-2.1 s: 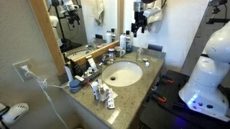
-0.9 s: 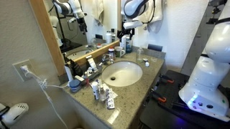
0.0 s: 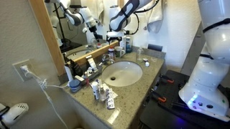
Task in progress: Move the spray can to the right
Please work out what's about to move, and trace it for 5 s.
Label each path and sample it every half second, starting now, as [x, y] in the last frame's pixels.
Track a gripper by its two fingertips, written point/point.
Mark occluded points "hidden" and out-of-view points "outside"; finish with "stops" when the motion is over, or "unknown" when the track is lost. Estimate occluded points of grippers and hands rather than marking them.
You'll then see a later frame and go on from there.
spray can with red top: [112, 53] [112, 53] [112, 53] [112, 53] [112, 53] [112, 53] [111, 53] [111, 52] [110, 51] [109, 47] [114, 44]
gripper: [118, 44]/[110, 44] [116, 46]/[108, 45] [115, 47]/[107, 46] [115, 48]/[107, 47] [116, 48]/[107, 47] [115, 49]/[107, 48] [114, 49]/[108, 49] [113, 49]/[109, 49] [112, 48]/[108, 48] [111, 44]/[107, 44] [116, 39]/[112, 39]

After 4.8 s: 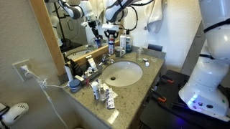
spray can with red top: [111, 46] [118, 41] [127, 39] [131, 40] [131, 41] [130, 42] [130, 44] [131, 46] [131, 49] stops
gripper: [114, 41]/[109, 41] [121, 36]/[116, 35] [130, 33]/[126, 32] [135, 34]/[130, 33] [135, 37]/[131, 36] [134, 37]/[130, 36] [133, 40]/[129, 38] [134, 42]/[131, 41] [134, 45]/[130, 43] [133, 46]/[129, 44] [134, 45]/[128, 43]

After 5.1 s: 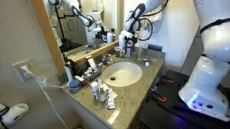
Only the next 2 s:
gripper: [134, 45]/[128, 43] [133, 45]/[127, 42] [132, 44]/[125, 42] [133, 44]/[126, 41] [129, 40]/[121, 38]

